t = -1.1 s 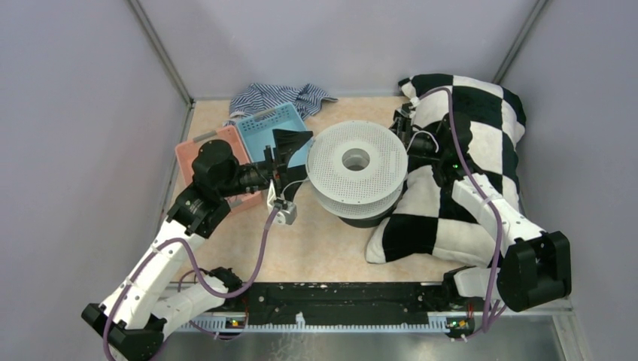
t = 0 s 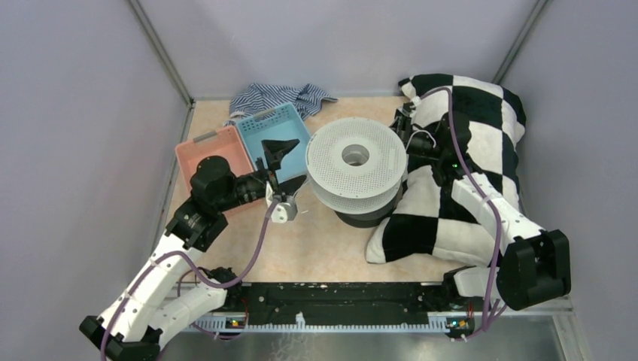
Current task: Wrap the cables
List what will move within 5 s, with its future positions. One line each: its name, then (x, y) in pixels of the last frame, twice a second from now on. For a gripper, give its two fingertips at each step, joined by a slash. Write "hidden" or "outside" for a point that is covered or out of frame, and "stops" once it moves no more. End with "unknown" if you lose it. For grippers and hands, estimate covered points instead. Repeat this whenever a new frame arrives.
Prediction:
white perforated spool: (356, 165) (353, 144) (355, 138) (364, 134) (364, 134) (367, 132) (373, 122) (368, 121) (367, 121) (363, 111) (361, 107)
thin white cable: (345, 172) (351, 145) (350, 134) (363, 132) (364, 132) (363, 133) (375, 136) (368, 133) (364, 128) (360, 116) (359, 112)
robot's left gripper: (299, 142)/(306, 175) (254, 100)/(286, 125) (291, 102)/(319, 118) (317, 127)/(339, 134) (333, 127)/(346, 127) (349, 135)/(349, 135) (364, 172)/(364, 172) (353, 164)/(353, 164) (339, 144)/(339, 144) (340, 127)/(340, 127) (341, 123)/(342, 123)
robot's right gripper: (360, 145)/(360, 145) (373, 119)/(373, 119) (374, 118)/(375, 118) (379, 110)/(380, 110) (379, 108)/(380, 108) (382, 107)/(382, 107) (396, 100)/(397, 101) (390, 103)/(390, 103) (385, 113)/(385, 113) (379, 108)/(379, 108) (376, 107)/(377, 109)

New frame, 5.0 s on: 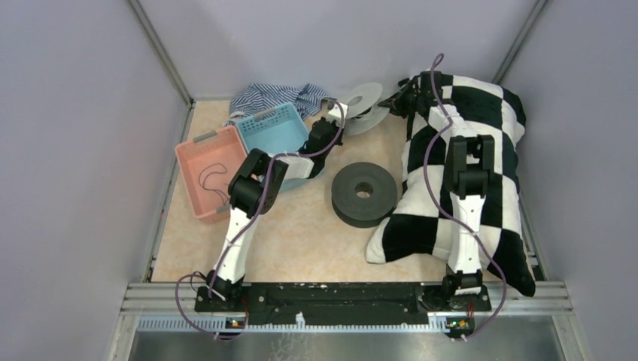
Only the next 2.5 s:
white perforated spool: (362, 108) (354, 105) (347, 101) stops
thin white cable: (360, 113) (353, 110) (346, 106) stops
robot's left gripper: (341, 123)/(342, 124) (342, 116)/(346, 117) (338, 114)/(349, 119) (331, 115)/(353, 126) (322, 101)/(351, 113) (281, 169)/(309, 173)
robot's right gripper: (377, 106)/(378, 107) (366, 110)/(374, 123) (368, 111)/(378, 127) (370, 94)/(381, 113) (402, 97)/(427, 108) (424, 156)/(457, 162)

